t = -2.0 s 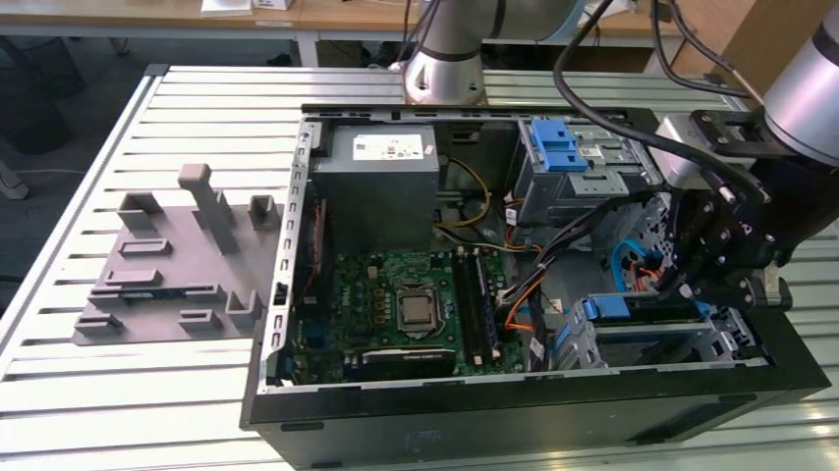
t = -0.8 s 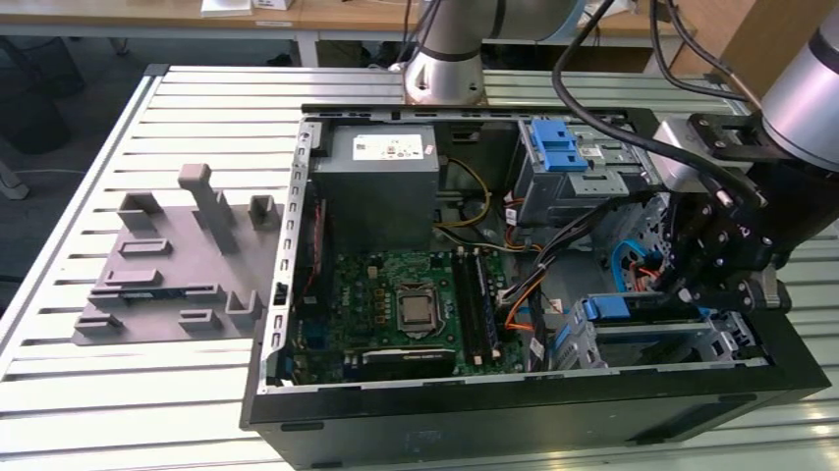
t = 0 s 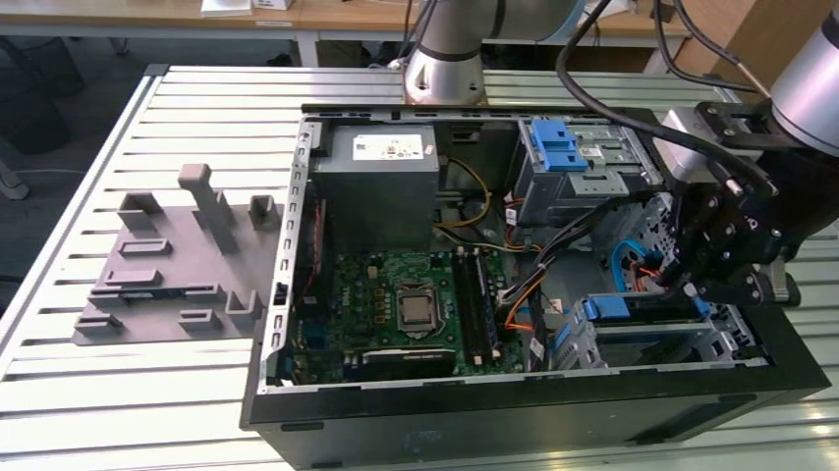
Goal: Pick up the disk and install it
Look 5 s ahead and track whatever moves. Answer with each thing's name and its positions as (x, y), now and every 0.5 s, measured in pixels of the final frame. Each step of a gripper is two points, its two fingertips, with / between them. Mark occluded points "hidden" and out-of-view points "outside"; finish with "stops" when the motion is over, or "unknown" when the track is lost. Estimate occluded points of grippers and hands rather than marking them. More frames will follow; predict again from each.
gripper: (670, 284)/(677, 297) (674, 289)/(675, 291) (675, 289)/(675, 289) (675, 289)/(675, 289) (674, 289)/(674, 289) (669, 289)/(669, 290) (665, 290)/(665, 290) (670, 283)/(670, 284) (667, 278)/(667, 279) (661, 276)/(662, 276) (662, 270)/(662, 271)

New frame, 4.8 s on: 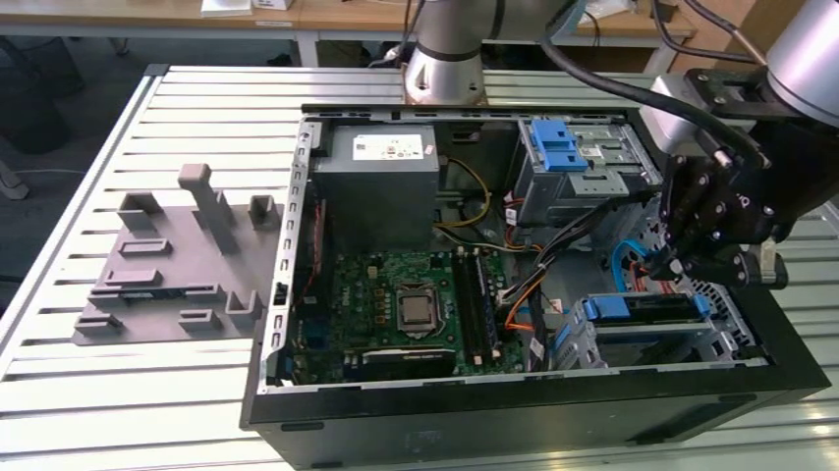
gripper: (662, 273)/(662, 273) (662, 267)/(662, 268) (662, 258)/(662, 259) (661, 253)/(661, 253) (658, 250)/(659, 251) (654, 248)/(658, 257) (651, 246)/(657, 261) (648, 248)/(654, 262) (646, 250)/(652, 263) stops

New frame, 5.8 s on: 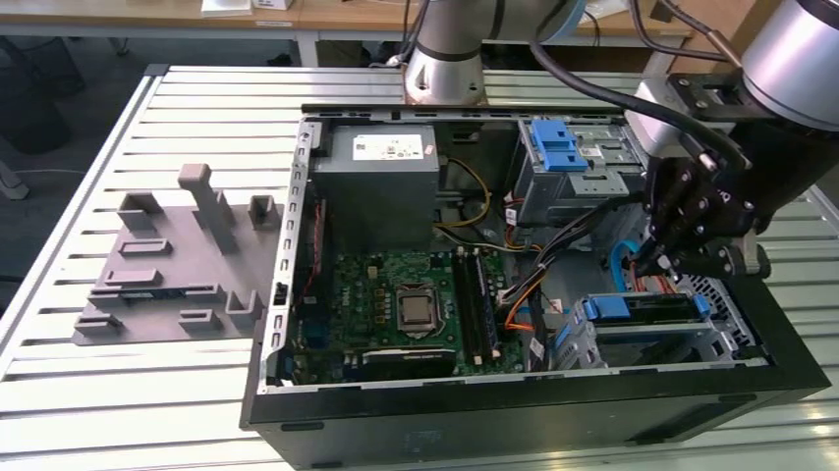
gripper: (647, 263)/(650, 269) (647, 271)/(650, 276) (648, 274)/(651, 280) (648, 275)/(651, 281) (649, 280)/(652, 286) (651, 284)/(654, 290) (651, 287)/(654, 293) stops

